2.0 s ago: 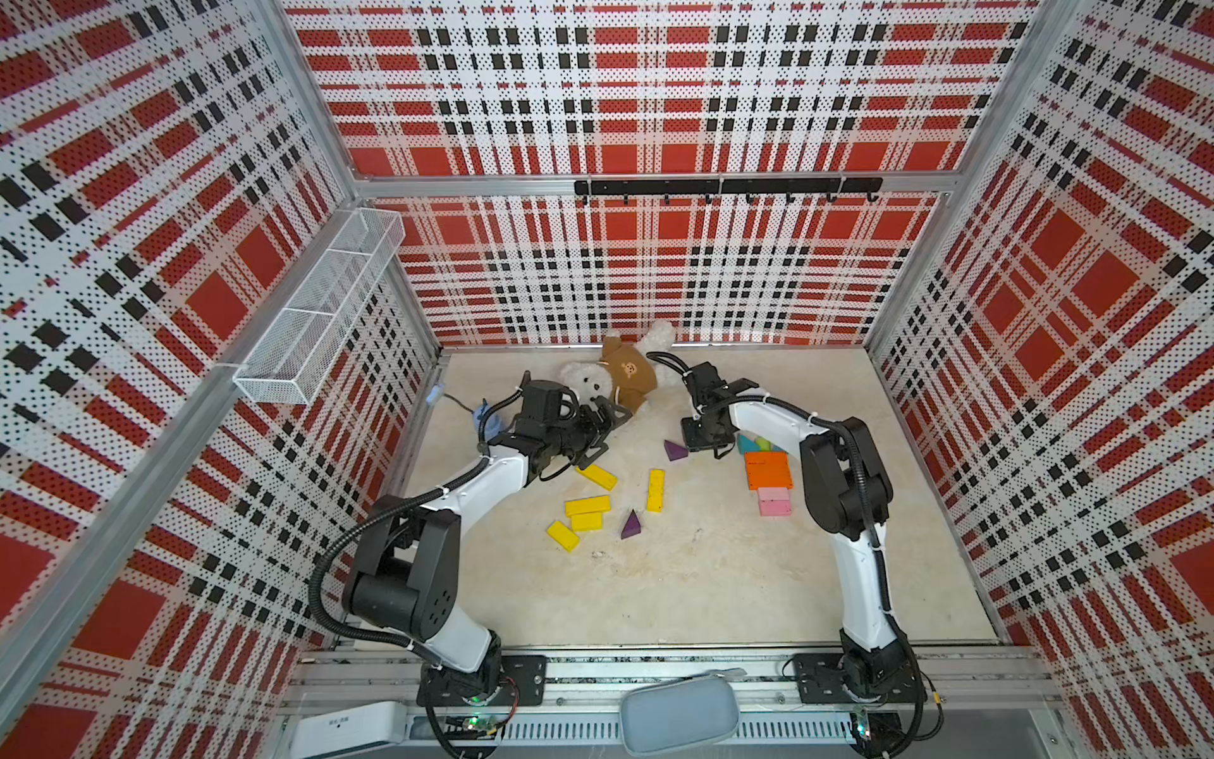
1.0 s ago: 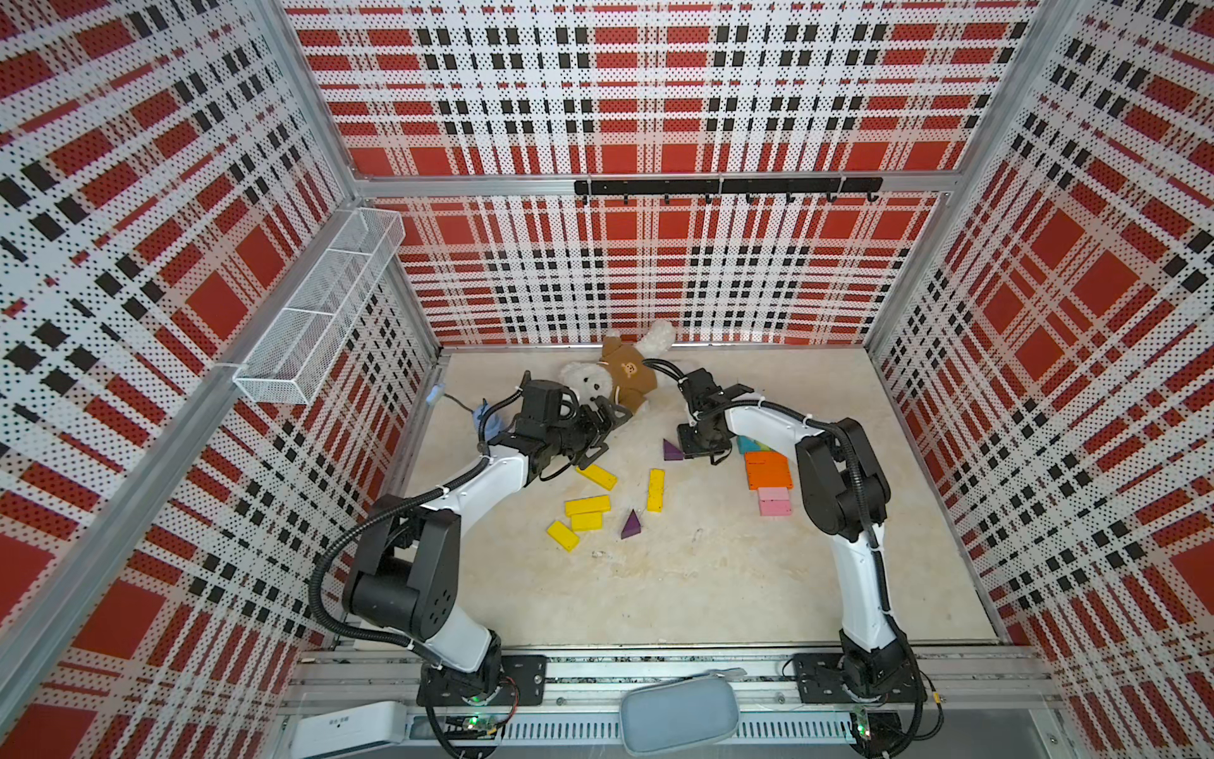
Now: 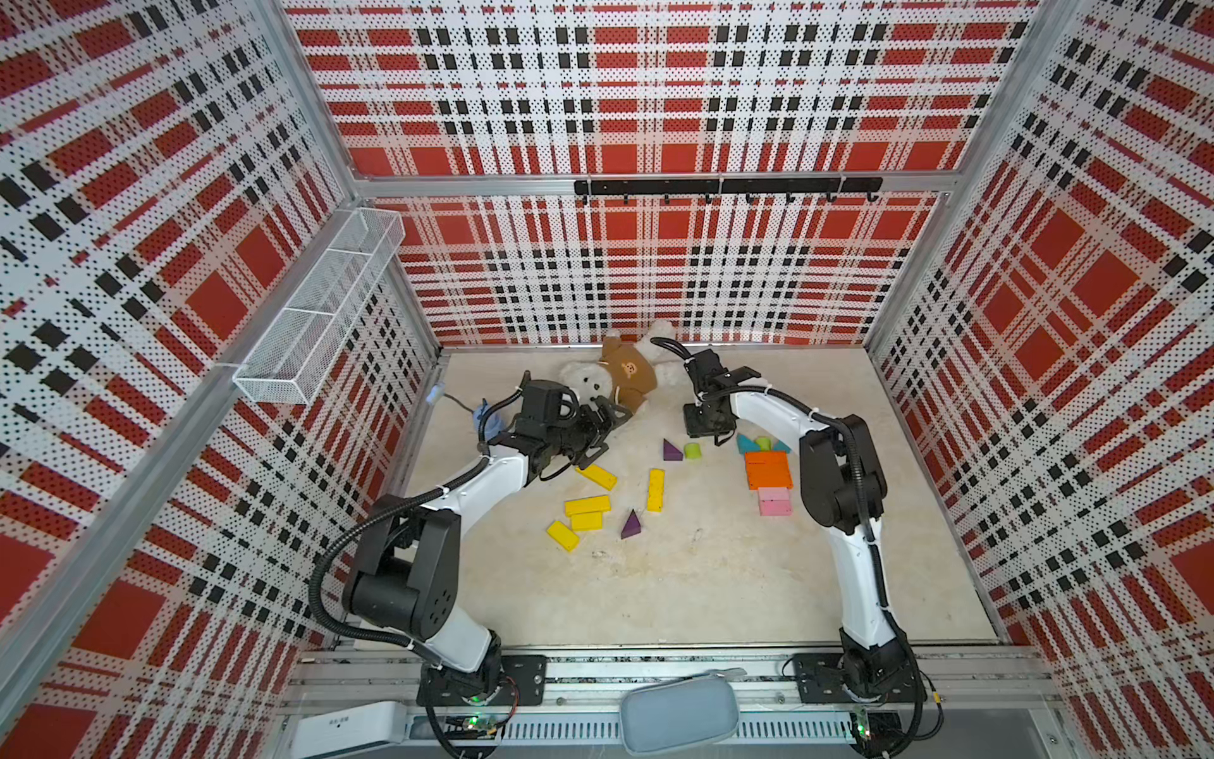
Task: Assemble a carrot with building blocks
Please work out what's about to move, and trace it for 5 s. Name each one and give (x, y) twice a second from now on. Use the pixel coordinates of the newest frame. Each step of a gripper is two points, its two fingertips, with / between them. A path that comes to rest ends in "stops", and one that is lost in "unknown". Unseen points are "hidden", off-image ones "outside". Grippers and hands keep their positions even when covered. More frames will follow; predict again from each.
robot's left gripper: (608, 446)/(631, 414) (608, 445)/(631, 414) (608, 445)/(631, 414) (608, 445)/(631, 414) (608, 445)/(631, 414) (608, 445)/(631, 414) (597, 441)/(619, 408) (538, 418)/(553, 381) (545, 420)/(561, 382) stops
robot's right gripper: (692, 431)/(708, 430) (696, 441)/(711, 440) (698, 444)/(714, 442) (703, 452)/(717, 451) (701, 454)/(715, 453) (699, 457)/(713, 456) (695, 453)/(712, 450) (621, 526)/(646, 507) (620, 545)/(645, 523) stops

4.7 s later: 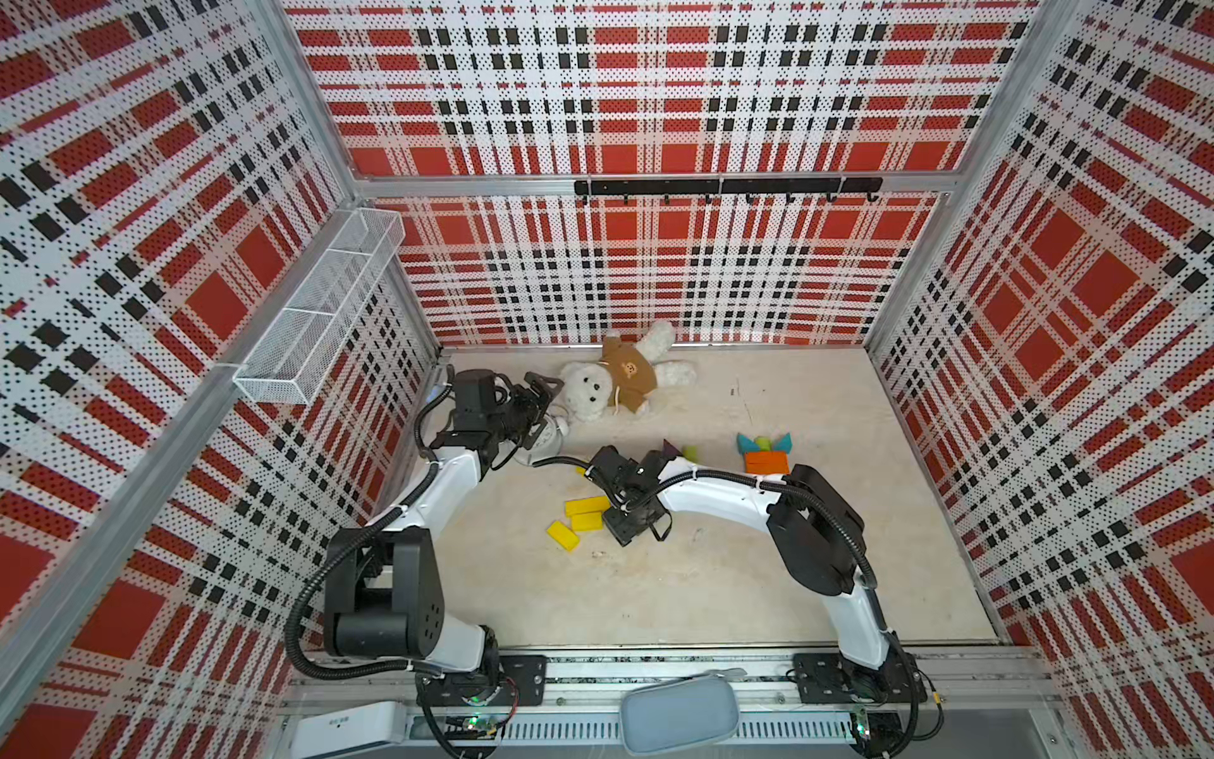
robot's left gripper: (547, 420)/(563, 383) (548, 420)/(565, 383) (552, 421)/(569, 384) (596, 432)/(619, 400) (625, 452)/(652, 423) (626, 452)/(652, 424) (626, 453)/(653, 425) (626, 454)/(653, 425) (626, 453)/(653, 424) (583, 416)/(605, 386) (547, 415)/(566, 379)
robot's right gripper: (617, 535)/(639, 518) (620, 535)/(637, 522) (626, 511)/(643, 501) (697, 439)/(715, 437) (706, 449)/(724, 448) (706, 454)/(723, 453) (699, 454)/(719, 454) (696, 452)/(717, 452) (699, 445)/(721, 445) (685, 467)/(710, 462) (620, 499)/(647, 485)

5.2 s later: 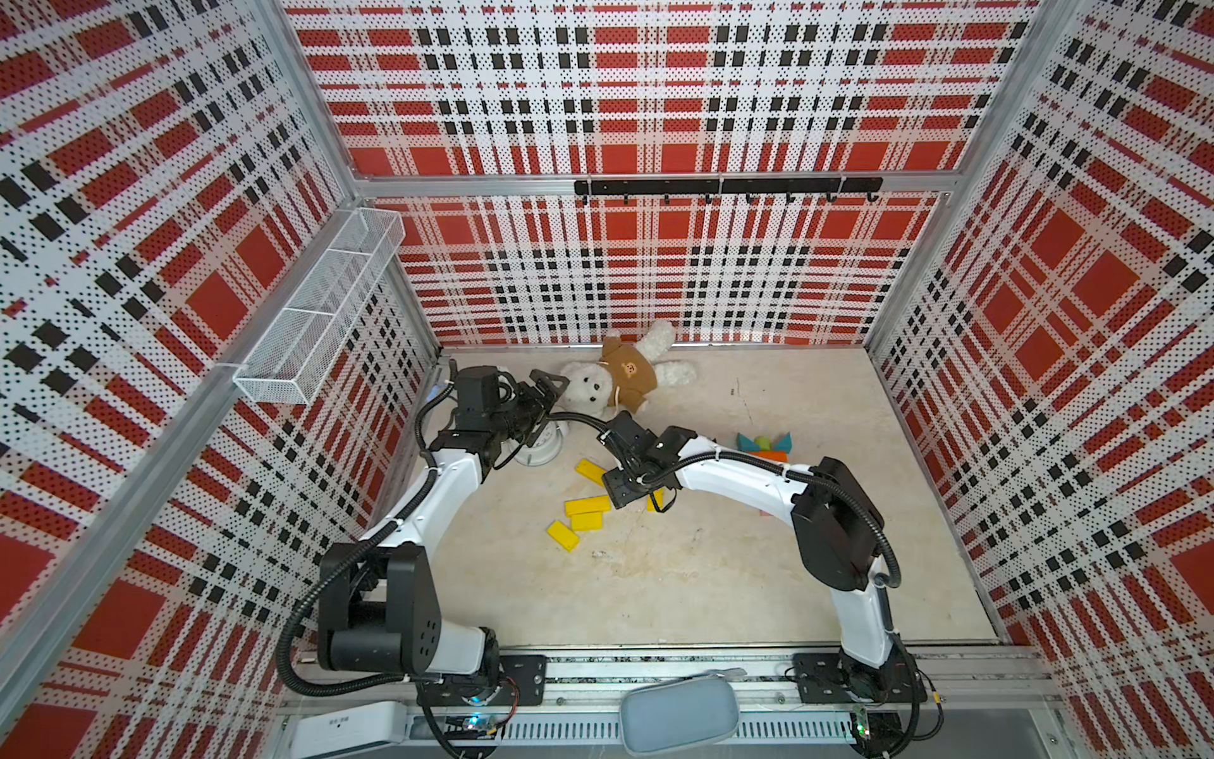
long yellow block: (654, 490) (654, 490) (654, 490) (654, 490) (642, 496) (630, 508) (632, 524) hidden hidden hidden hidden
robot's left gripper: (547, 416)/(566, 380) (545, 416)/(563, 379) (546, 417)/(564, 380) (552, 418)/(570, 382) (552, 418)/(570, 382) (553, 418)/(571, 382) (556, 419)/(574, 383) (563, 421)/(582, 385) stops
robot's right gripper: (610, 494)/(638, 481) (593, 481)/(616, 468) (625, 486)/(653, 472) (640, 491)/(670, 480) (614, 496)/(642, 488) (594, 505)/(619, 497) (599, 527)/(621, 517) (612, 526)/(653, 504) (610, 533)/(652, 511) stops

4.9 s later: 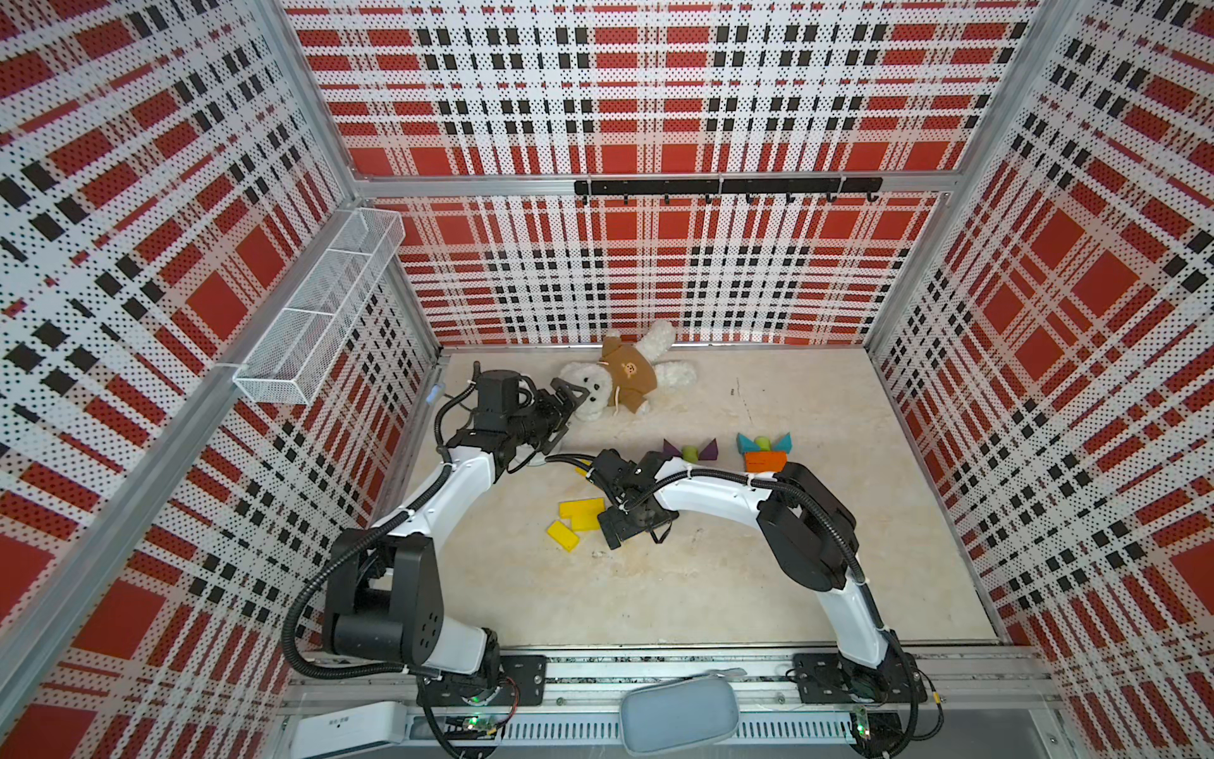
robot's left gripper: (568, 427)/(588, 392) (568, 427)/(588, 392) (578, 430)/(600, 396) (608, 448)/(632, 417) stops
robot's right gripper: (614, 538)/(655, 519) (621, 532)/(660, 516) (669, 479)/(710, 473) (672, 479)/(711, 474) stops

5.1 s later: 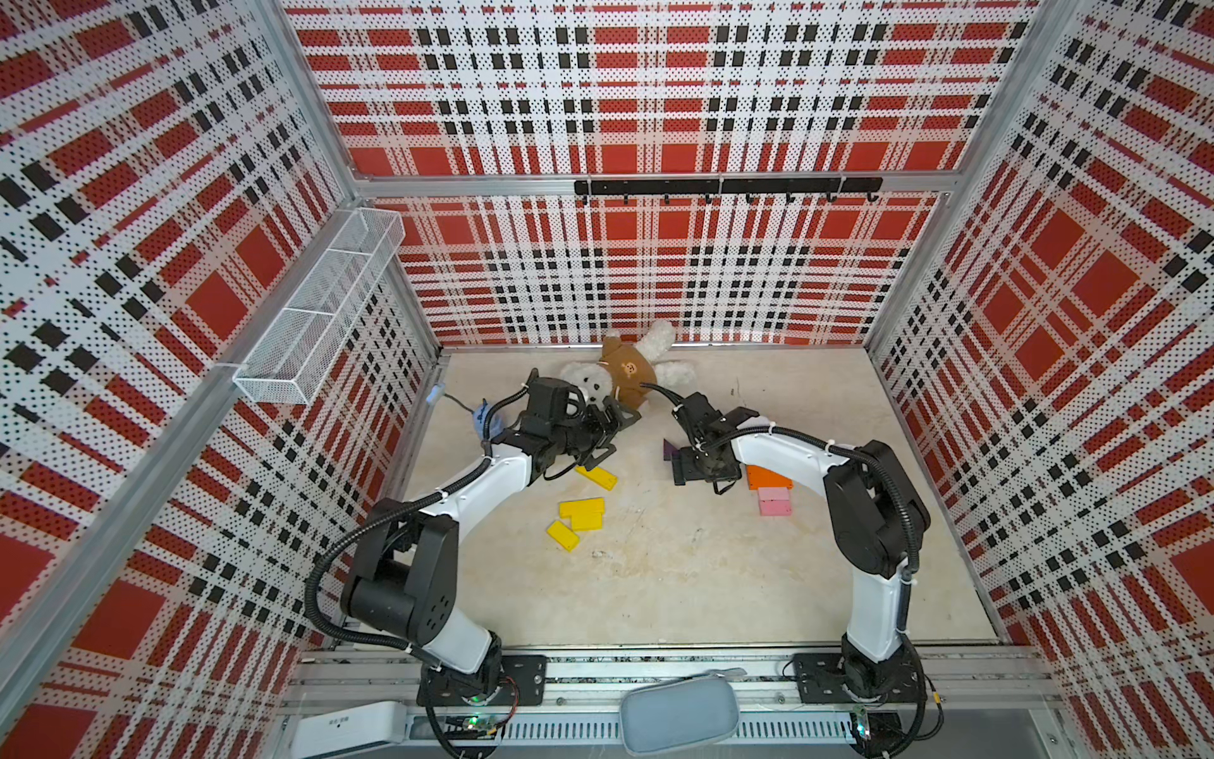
robot's left gripper: (615, 447)/(639, 415) (615, 447)/(639, 415) (615, 447)/(639, 415) (615, 447)/(639, 415) (615, 447)/(639, 415) (615, 447)/(639, 415) (615, 447)/(639, 415) (615, 447)/(639, 415) (590, 429)/(612, 396) (493, 481)/(510, 440) (491, 489)/(509, 448)
robot's right gripper: (680, 476)/(718, 473) (685, 487)/(721, 478) (682, 482)/(716, 474) (681, 477)/(713, 470) (680, 472)/(713, 466) (678, 474)/(714, 469) (681, 475)/(717, 471) (679, 473)/(716, 470) (654, 477)/(692, 469) (587, 477)/(624, 466) (594, 484)/(618, 473)

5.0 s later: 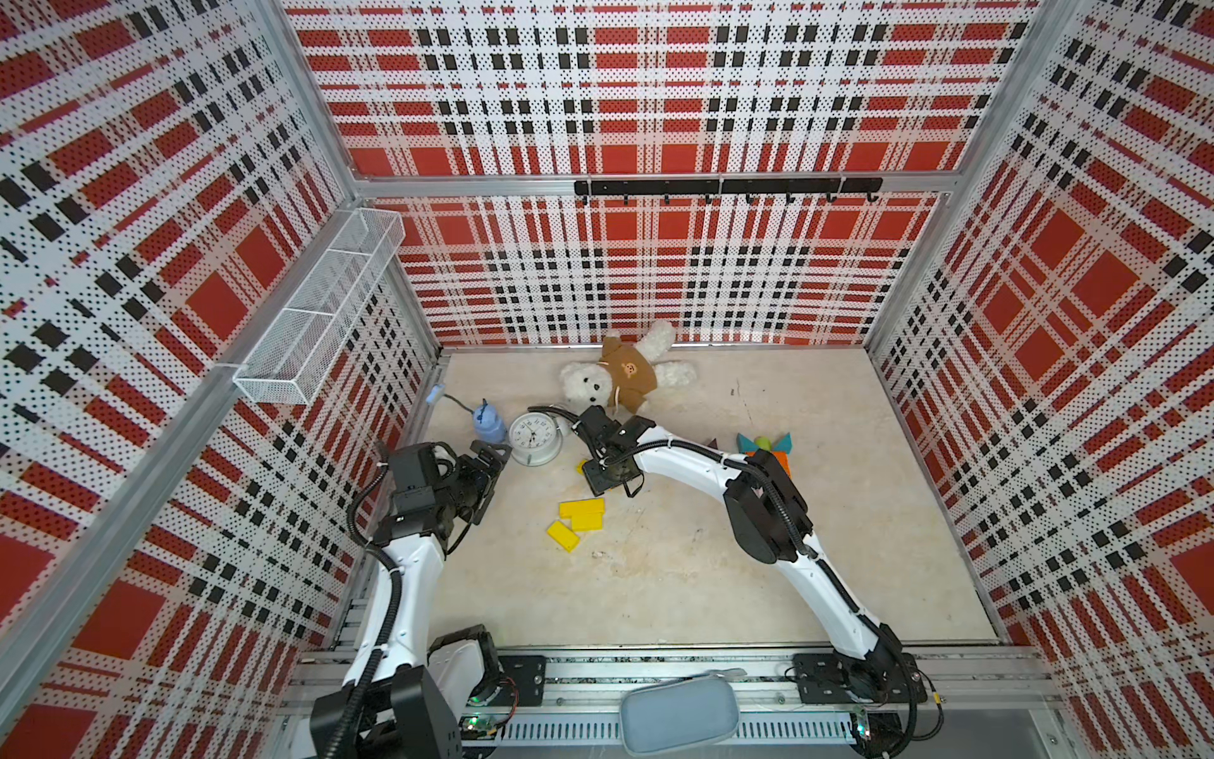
robot's left gripper: (491, 489)/(509, 448) (494, 490)/(511, 450) (522, 489)/(542, 452) (523, 488)/(543, 452) (533, 489)/(556, 455) (537, 490)/(558, 456) (537, 490)/(559, 457) (538, 490)/(559, 456) (586, 461)/(615, 437) stops
robot's right gripper: (594, 484)/(618, 473) (608, 490)/(618, 483) (631, 499)/(652, 483) (631, 471)/(655, 458) (603, 484)/(639, 460) (599, 490)/(632, 465) (601, 490)/(634, 468) (607, 491)/(641, 471) (668, 470)/(709, 461) (675, 489)/(715, 484) (673, 482)/(713, 481)

